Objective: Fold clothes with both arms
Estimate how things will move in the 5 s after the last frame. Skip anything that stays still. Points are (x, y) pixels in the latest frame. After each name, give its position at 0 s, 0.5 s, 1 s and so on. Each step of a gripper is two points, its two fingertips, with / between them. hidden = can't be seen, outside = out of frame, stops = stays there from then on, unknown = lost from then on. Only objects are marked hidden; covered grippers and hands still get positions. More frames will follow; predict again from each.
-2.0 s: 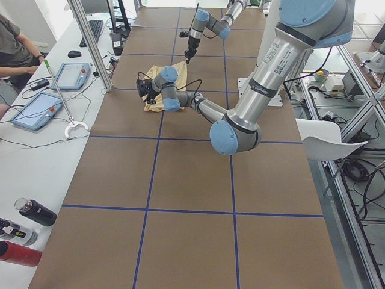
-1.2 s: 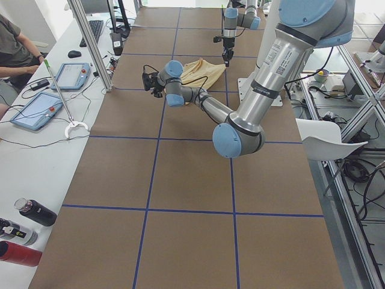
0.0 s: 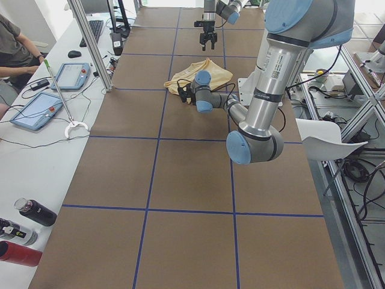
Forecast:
yellow shirt: (200, 78) (200, 78) (199, 78) (198, 78) (193, 82) (183, 89) (176, 93) (174, 94) stops
robot's left gripper: (191, 102)/(188, 96) (194, 104)/(191, 97) (190, 103)/(188, 96) (187, 101)/(187, 100) (175, 101)/(175, 101) (152, 101)/(152, 101) (140, 101)/(141, 98) (146, 101)/(146, 93) (148, 101)/(148, 93) (152, 99)/(152, 91) (153, 101)/(153, 93)
robot's right gripper: (204, 51)/(212, 50) (197, 52)/(206, 51) (197, 52)/(205, 51) (197, 53)/(205, 51) (197, 53)/(205, 52) (196, 53)/(204, 51) (192, 59)/(200, 57) (196, 71)/(204, 69) (201, 76)/(207, 72) (205, 80)/(205, 75) (205, 82)/(204, 77)

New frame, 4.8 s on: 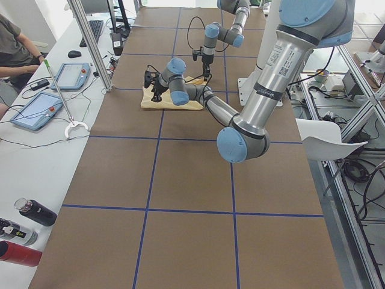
robot's left gripper: (152, 100)/(153, 92) (153, 101)/(153, 93) (153, 101)/(153, 93) (153, 101)/(153, 92) (153, 101)/(153, 92) (153, 101)/(153, 92) (153, 101)/(153, 93) (153, 101)/(153, 92) (153, 101)/(153, 92) (153, 100)/(153, 92) (160, 94)/(159, 85)

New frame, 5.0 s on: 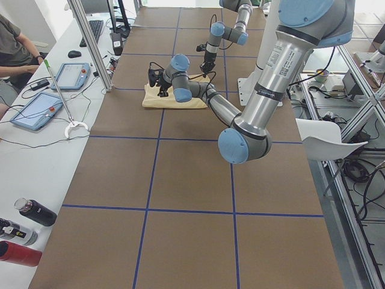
robot's left gripper: (159, 95)/(158, 86) (165, 92)/(163, 83) (165, 92)/(163, 84) (165, 93)/(163, 85) (166, 94)/(164, 85) (165, 93)/(163, 85) (166, 93)/(164, 85) (166, 93)/(163, 85) (166, 93)/(164, 85) (170, 91)/(168, 83) (185, 94)/(182, 87)
robot's right gripper: (205, 77)/(205, 77) (205, 77)/(206, 77) (197, 81)/(203, 80) (197, 80)/(203, 79) (199, 80)/(207, 77) (200, 82)/(208, 79) (202, 83)/(205, 81) (202, 81)/(203, 81) (202, 78)/(202, 78) (203, 75)/(204, 75) (207, 75)/(207, 75)

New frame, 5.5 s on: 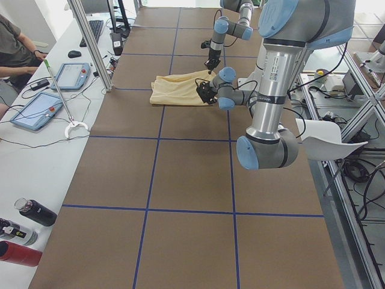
yellow shirt: (183, 89) (184, 89) (184, 89) (184, 89) (186, 88) (185, 88) (183, 88) (182, 88) (179, 88) (175, 89) (175, 89)
robot's left gripper: (204, 102)/(199, 94) (210, 105)/(206, 97) (213, 105)/(209, 98) (213, 103)/(211, 101) (214, 98)/(214, 97) (219, 88)/(219, 88) (209, 81)/(209, 80) (187, 83)/(187, 83) (172, 89)/(171, 88) (157, 97)/(156, 96) (151, 102)/(146, 90)
robot's right gripper: (210, 74)/(210, 74) (210, 74)/(211, 74) (211, 75)/(211, 74) (211, 75)/(211, 74) (211, 74)/(211, 74) (215, 67)/(215, 67) (205, 62)/(205, 62) (187, 62)/(188, 62) (175, 69)/(175, 69) (165, 74)/(166, 73) (150, 66)/(159, 62)

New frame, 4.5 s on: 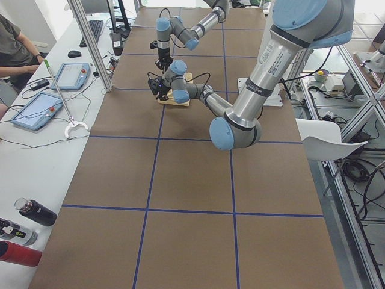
robot's left gripper: (156, 98)/(155, 96) (151, 102)/(145, 90) (152, 103)/(150, 88) (148, 122)/(154, 108) (140, 163)/(152, 149) (139, 187)/(153, 171) (149, 196)/(161, 177) stops
robot's right gripper: (164, 73)/(166, 73) (150, 65)/(159, 62) (153, 55)/(162, 51) (159, 34)/(163, 29) (169, 16)/(170, 10) (178, 8)/(178, 3) (181, 7)/(180, 2) (183, 7)/(182, 2) (183, 7)/(182, 3) (185, 8)/(184, 3) (185, 11)/(184, 6)

